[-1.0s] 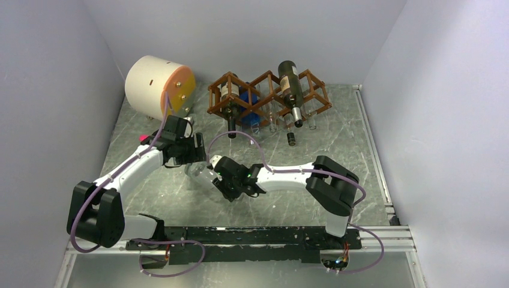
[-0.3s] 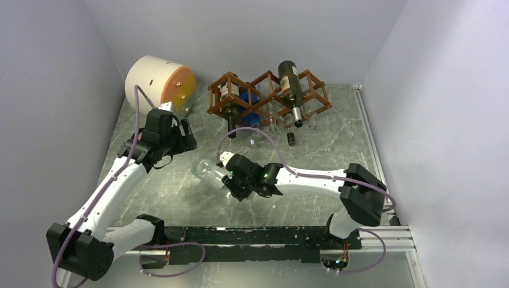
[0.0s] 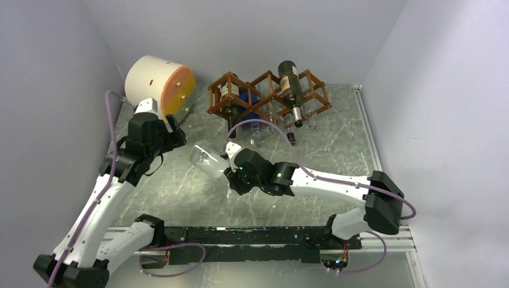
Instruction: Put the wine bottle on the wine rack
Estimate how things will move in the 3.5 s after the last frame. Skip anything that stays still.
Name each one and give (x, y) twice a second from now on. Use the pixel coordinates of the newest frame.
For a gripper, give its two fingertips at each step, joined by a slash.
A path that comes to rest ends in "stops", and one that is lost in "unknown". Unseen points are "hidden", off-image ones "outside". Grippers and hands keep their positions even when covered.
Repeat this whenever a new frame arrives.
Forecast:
clear glass bottle: (212, 162) (227, 105) (261, 74) (257, 78) (251, 82) stops
robot's left gripper: (163, 140)/(183, 133) (155, 136)/(178, 127) (173, 140)/(195, 134) (180, 143)/(201, 142) (180, 143)/(202, 143) (180, 143)/(202, 143) (171, 134)/(194, 135) (136, 114)/(166, 116)
robot's right gripper: (231, 185)/(237, 179) (236, 137)/(244, 133) (257, 102)/(265, 102) (247, 110)/(255, 111) (247, 109)/(254, 110) (243, 100)/(263, 102) (267, 108)/(289, 111) (309, 133)/(332, 140)

